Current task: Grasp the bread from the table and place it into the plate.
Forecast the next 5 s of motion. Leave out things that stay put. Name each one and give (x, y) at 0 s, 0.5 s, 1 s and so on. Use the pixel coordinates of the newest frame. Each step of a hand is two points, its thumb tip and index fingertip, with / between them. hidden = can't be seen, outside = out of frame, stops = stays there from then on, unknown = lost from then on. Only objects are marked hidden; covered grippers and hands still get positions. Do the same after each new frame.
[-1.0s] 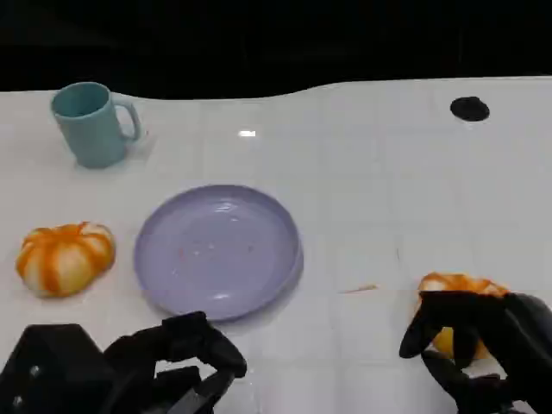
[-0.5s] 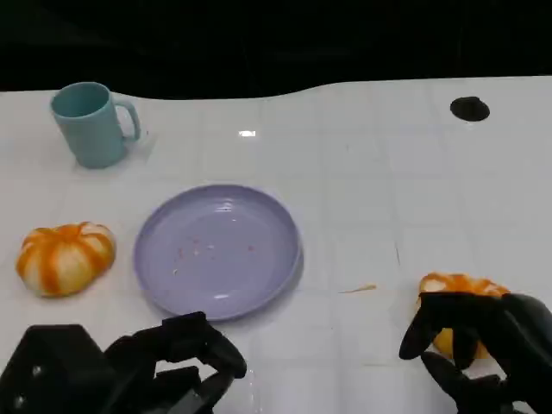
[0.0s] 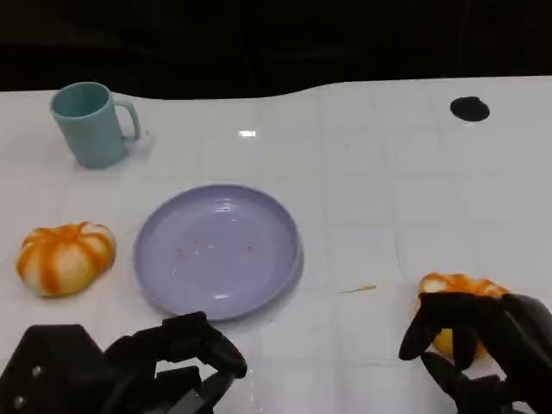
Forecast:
orange-striped bread bun: (464, 316) (464, 316) (463, 316) (463, 316) (461, 314) (452, 303) (446, 293) (432, 281) (375, 260) (319, 239) (264, 229)
left robot hand: (228, 374)/(241, 373) (228, 373)/(241, 372) (227, 372)/(241, 371) (227, 370)/(240, 369) (227, 369)/(240, 368) (228, 369)/(242, 368) (229, 368)/(243, 367) (231, 367)/(245, 366) (236, 367)/(249, 366) (241, 368)/(254, 367) (245, 373)/(259, 372)
right robot hand: (424, 354)/(405, 355) (431, 348)/(402, 326) (440, 355)/(412, 311) (448, 362)/(422, 296) (453, 363)/(428, 281) (439, 342)/(422, 270) (429, 329)/(416, 267) (413, 319)/(401, 267) (356, 294)/(345, 245) (299, 269)/(288, 224) (246, 255)/(234, 211)

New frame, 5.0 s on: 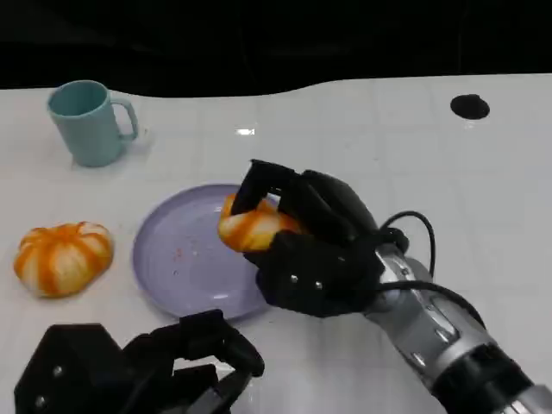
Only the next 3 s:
orange-striped bread bun: (264, 229) (235, 231) (220, 275) stops
left robot hand: (245, 373)/(259, 372) (253, 376)/(267, 375) (255, 373)/(270, 373) (253, 372)/(267, 371) (251, 371)/(265, 370) stops
right robot hand: (246, 255)/(234, 211) (224, 252)/(199, 203) (235, 249)/(205, 179) (274, 282)/(242, 204) (312, 315)/(279, 229) (385, 323)/(362, 310) (437, 353)/(420, 355)

